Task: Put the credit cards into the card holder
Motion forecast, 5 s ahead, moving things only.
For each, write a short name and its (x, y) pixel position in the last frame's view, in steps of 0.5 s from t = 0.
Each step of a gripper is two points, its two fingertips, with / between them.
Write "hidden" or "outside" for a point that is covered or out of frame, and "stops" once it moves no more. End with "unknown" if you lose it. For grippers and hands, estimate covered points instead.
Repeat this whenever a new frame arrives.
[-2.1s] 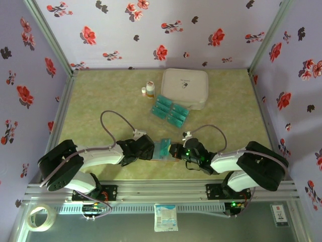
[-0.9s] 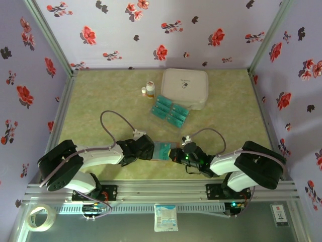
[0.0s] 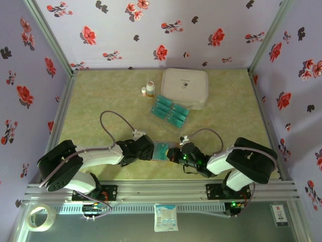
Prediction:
teal credit card: (163, 152) (160, 151) (158, 151) (157, 151) (156, 151) (154, 151) (153, 151) stops
robot's left gripper: (131, 147)/(149, 150) (131, 147)/(148, 150) (127, 145)/(145, 147) (123, 147)/(141, 149) (123, 148)/(141, 150) (125, 147)/(142, 149) (125, 147)/(143, 149) (122, 143)/(140, 144) (121, 144)/(139, 146) (122, 147)/(139, 148) (123, 147)/(141, 148)
robot's right gripper: (167, 152)/(167, 152) (164, 151)/(164, 152) (160, 149)/(166, 150) (165, 146)/(165, 146) (166, 149)/(166, 149) (163, 149)/(163, 149) (159, 148)/(159, 148) (160, 145)/(160, 145) (160, 146)/(160, 146) (159, 147)/(159, 147) (157, 148)/(157, 148)

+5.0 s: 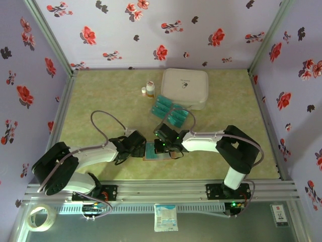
brown card holder with clear sleeves: (159, 151) (159, 150) (158, 150) (158, 150) (158, 150) (158, 150) (154, 150) stops
teal credit card: (151, 150) (151, 150) (152, 150) (152, 150) (152, 150) (152, 150) (147, 150) (143, 151) hidden hidden hidden
robot's left gripper: (123, 147)/(141, 148) (123, 146)/(140, 148) (123, 146)/(141, 147) (126, 147)/(144, 150) (127, 149)/(145, 152) (127, 150)/(145, 152) (121, 147)/(139, 147) (115, 146)/(134, 146) (114, 145)/(133, 144) (113, 145)/(132, 144) (117, 144)/(136, 144)
robot's right gripper: (157, 148)/(157, 148) (158, 143)/(160, 143) (169, 146)/(175, 146) (168, 147)/(174, 147) (167, 148)/(173, 148) (163, 147)/(167, 147) (153, 145)/(158, 145) (142, 147)/(147, 148) (140, 144)/(147, 145) (141, 142)/(147, 142) (171, 142)/(178, 142)

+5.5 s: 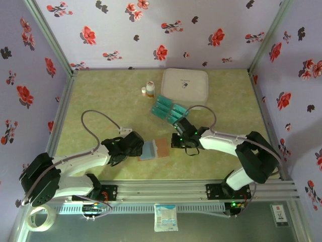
brown card holder with clear sleeves: (153, 150) (156, 149) (159, 148) stops
teal credit card: (175, 122) (175, 122) (175, 122) (175, 122) (175, 122) (175, 122) (174, 122) (174, 124) (173, 127) (172, 129) (169, 133)
robot's left gripper: (119, 145)/(137, 145) (124, 143)/(142, 143) (126, 141)/(144, 142) (125, 140)/(143, 141) (122, 138)/(140, 139) (122, 139)/(140, 140) (122, 139)/(140, 140) (123, 139)/(141, 140) (127, 140)/(145, 142) (132, 141)/(149, 145) (132, 142)/(149, 147)
robot's right gripper: (174, 142)/(174, 142) (180, 143)/(188, 144) (183, 125)/(201, 124) (177, 116)/(195, 112) (177, 121)/(181, 119) (176, 121)/(179, 119) (176, 121)/(178, 119) (177, 119)/(177, 119) (176, 114)/(176, 114) (175, 132)/(175, 132) (170, 137)/(170, 137)

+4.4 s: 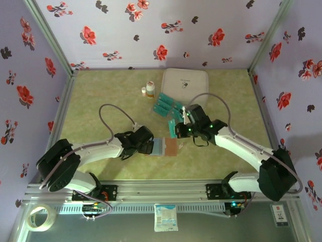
teal credit card: (173, 129) (170, 132) (167, 136) (165, 138) (163, 141) (164, 141) (162, 141) (163, 142) (166, 142) (171, 142) (176, 141)
robot's left gripper: (131, 141)/(149, 145) (132, 142)/(150, 147) (130, 142)/(147, 146) (130, 143)/(147, 146) (130, 143)/(148, 146) (130, 143)/(148, 146) (130, 143)/(147, 145) (129, 143)/(146, 145) (133, 143)/(151, 146) (140, 144)/(157, 147) (145, 148)/(162, 152)
robot's right gripper: (176, 130)/(176, 130) (169, 136)/(169, 136) (170, 138)/(170, 138) (168, 141)/(168, 141) (167, 143)/(167, 143) (167, 144)/(167, 144) (166, 144)/(166, 144) (166, 144)/(166, 144) (169, 144)/(169, 144) (176, 145)/(176, 145) (180, 143)/(180, 143)

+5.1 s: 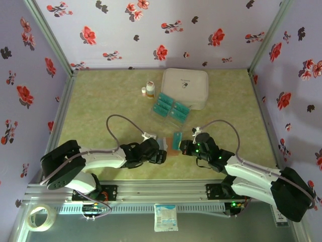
teal credit card: (177, 141) (174, 143) (171, 142) (169, 142) (167, 141) (165, 141) (165, 142) (164, 142) (164, 143) (163, 145) (163, 145)
robot's left gripper: (147, 150)/(163, 154) (138, 148)/(156, 151) (136, 148)/(153, 150) (133, 148)/(151, 150) stops
robot's right gripper: (180, 143)/(180, 143) (178, 145)/(178, 145) (174, 145)/(174, 145) (172, 144)/(172, 144) (170, 143)/(170, 143) (169, 143)/(169, 143) (168, 144)/(168, 144) (167, 144)/(167, 144) (169, 143)/(169, 143) (168, 147)/(168, 147) (168, 147)/(168, 147)

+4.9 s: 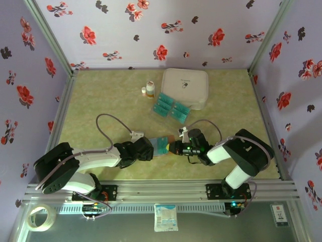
robot's left gripper: (132, 148)/(149, 150) (132, 148)/(149, 150) (132, 148)/(149, 150) (131, 148)/(149, 150) (131, 148)/(149, 150) (131, 148)/(149, 150) (131, 148)/(149, 150) (131, 148)/(148, 150) (131, 148)/(148, 150) (128, 147)/(146, 147) (120, 146)/(138, 145)
robot's right gripper: (168, 147)/(168, 147) (168, 147)/(168, 147) (167, 148)/(167, 148) (167, 147)/(167, 147) (167, 148)/(167, 148) (167, 148)/(167, 148) (167, 148)/(167, 148) (166, 148)/(166, 148) (165, 148)/(165, 148) (163, 147)/(167, 148) (167, 140)/(170, 140)

